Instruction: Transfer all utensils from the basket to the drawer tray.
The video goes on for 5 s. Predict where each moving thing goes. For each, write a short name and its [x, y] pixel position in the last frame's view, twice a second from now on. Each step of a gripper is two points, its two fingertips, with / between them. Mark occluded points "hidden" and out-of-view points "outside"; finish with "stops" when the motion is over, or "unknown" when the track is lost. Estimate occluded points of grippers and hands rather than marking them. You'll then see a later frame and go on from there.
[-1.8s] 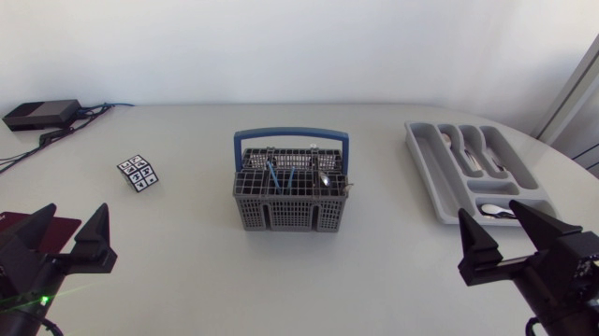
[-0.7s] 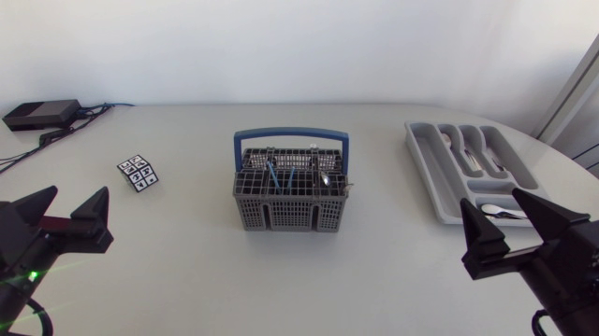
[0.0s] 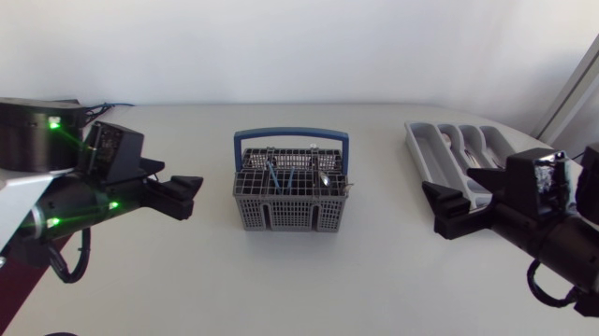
blue straw: [276, 182] [276, 182] [276, 182] [276, 182] [277, 182] [278, 172] [279, 147] [280, 123] [298, 150] [307, 164] [304, 167]
robot's left gripper: [163, 163]/[204, 180] [219, 159]/[250, 183] [245, 153]/[268, 174] [260, 161]/[280, 182] [275, 165]/[281, 171] [278, 160]/[278, 161] [269, 121]/[270, 122] [267, 70]/[267, 70] [295, 115]/[295, 115] [301, 123]/[302, 123] [300, 122]/[300, 122]
robot's right gripper: [420, 186]/[469, 173] [382, 203]/[419, 178] [361, 213]/[394, 188] [356, 216]/[388, 190] [353, 217]/[385, 191] [349, 220]/[380, 192] [351, 217]/[382, 188] [344, 197]/[377, 165] [313, 196]/[343, 160] [300, 198]/[319, 175] [302, 187]/[305, 183]

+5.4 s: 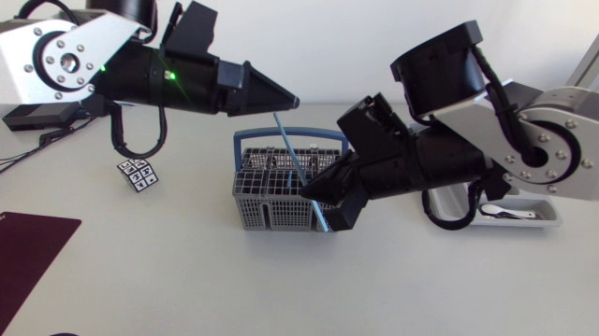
blue straw: [299, 169] [350, 167] [401, 165] [452, 162] [443, 175] [437, 181] stops
blue straw: [289, 185] [289, 185] [289, 185] [289, 185] [289, 185] [289, 184] [288, 183] [286, 171] [279, 111] [290, 134] [306, 160]
robot's left gripper: [293, 104]/[301, 102] [247, 39]/[269, 42] [279, 144]/[295, 170] [287, 162]/[299, 193] [286, 169]/[298, 198] [290, 167]/[299, 187] [290, 171]/[291, 174] [291, 163]/[291, 164] [279, 95]/[279, 96] [281, 102]/[282, 103] [302, 134]/[302, 134]
robot's right gripper: [301, 194]/[302, 193] [353, 158]/[354, 157] [450, 153]/[451, 153] [447, 174]/[448, 174] [433, 180]/[445, 180] [419, 172]/[447, 169] [408, 169]/[437, 162] [397, 169]/[426, 160] [389, 157]/[420, 144] [367, 156]/[397, 133] [320, 201]/[345, 174]

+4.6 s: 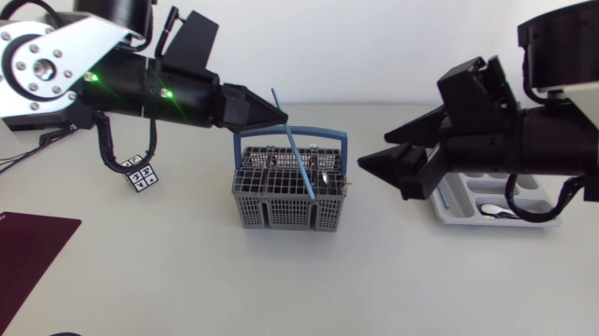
blue straw: [293, 144] [310, 164] [310, 165] [322, 164] [382, 154] [437, 150] [449, 162] [443, 175] [438, 180] stops
robot's left gripper: [287, 117]/[287, 117] [303, 135]/[303, 135] [304, 135]/[304, 135] [302, 136]/[305, 136] [267, 56]/[282, 47] [303, 116]/[323, 115] [314, 159]/[335, 163] [309, 176]/[330, 182] [315, 175]/[332, 179] [324, 177]/[335, 179] [332, 179]/[334, 179]
robot's right gripper: [356, 165]/[385, 140] [314, 202]/[339, 176] [307, 192]/[319, 181] [311, 188]/[312, 187] [343, 192]/[344, 191] [437, 167]/[438, 166] [446, 175]/[446, 175] [441, 177]/[445, 177] [427, 177]/[445, 176] [423, 175]/[443, 172] [418, 176]/[438, 173]

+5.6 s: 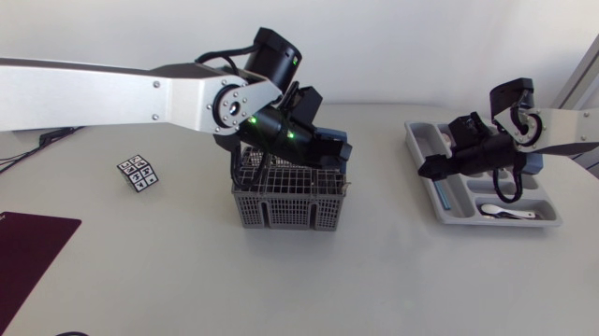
small metal spoon: [324, 171] [330, 142] [334, 161] [343, 182] [346, 190] [348, 195] [385, 189] [450, 186] [502, 188] [518, 194] [510, 205]
robot's left gripper: [343, 164]/[343, 164] [334, 120]/[335, 120] [333, 135]/[333, 135] [344, 168]/[344, 168] [345, 179]/[346, 179] [345, 179]/[347, 180] [322, 108]/[340, 108] [324, 134]/[348, 148] [333, 166]/[354, 188] [335, 169]/[356, 191] [341, 176]/[360, 199]
robot's right gripper: [417, 175]/[438, 171] [419, 149]/[445, 141] [381, 162]/[404, 140] [342, 208]/[359, 172] [336, 206]/[345, 184] [337, 199]/[338, 196] [362, 204]/[362, 204] [447, 188]/[447, 188] [498, 195]/[498, 195] [514, 196]/[515, 196] [509, 215]/[518, 202]

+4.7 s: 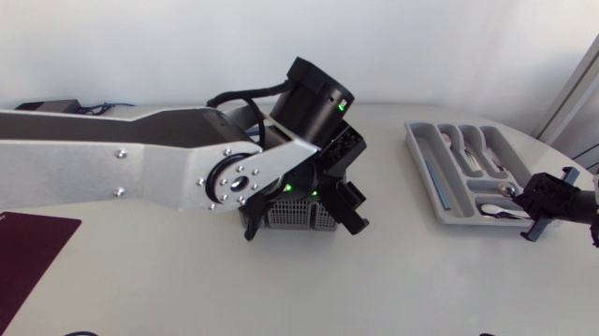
small metal spoon: [518, 198] [505, 210] [503, 213] [503, 213] [503, 213] [503, 213] hidden [503, 213] stops
robot's left gripper: [338, 171]/[358, 193] [342, 181]/[359, 205] [345, 178]/[358, 195] [349, 183]/[354, 189] [350, 181]/[351, 182] [347, 166]/[347, 166] [341, 117]/[341, 117] [327, 118]/[327, 118] [330, 135]/[330, 135] stops
robot's right gripper: [512, 203]/[512, 203] [509, 218]/[525, 196] [491, 224]/[514, 196] [475, 217]/[501, 186] [462, 217]/[488, 185] [447, 221]/[473, 187] [423, 208]/[452, 174] [374, 186]/[402, 153] [333, 172]/[350, 156] [332, 168]/[340, 161] [333, 168]/[334, 167]

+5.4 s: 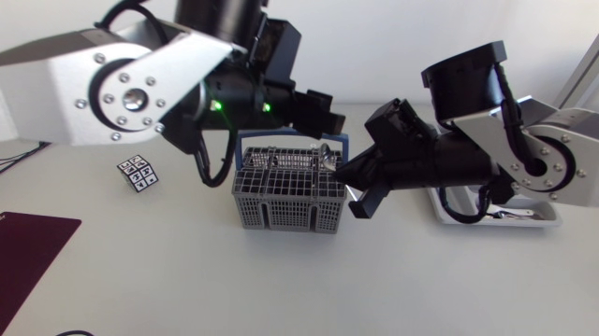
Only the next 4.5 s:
small metal spoon: [339, 174] [414, 188] [493, 199] [508, 203] [515, 207] [520, 210] stops
robot's left gripper: [304, 101]/[332, 110] [249, 63]/[289, 72] [211, 69]/[253, 80] [195, 90]/[236, 102] [191, 117]/[229, 130] [175, 129]/[215, 143] [159, 139]/[201, 153] [148, 166]/[190, 185] [135, 173]/[179, 193] [133, 179]/[177, 199]
robot's right gripper: [333, 177]/[334, 177] [406, 189]/[406, 188] [481, 199]/[482, 198] [499, 207]/[500, 205] [511, 212]/[512, 206] [524, 208]/[532, 180] [496, 187]/[519, 153] [393, 208]/[417, 173] [341, 219]/[364, 186] [334, 201]/[358, 171]

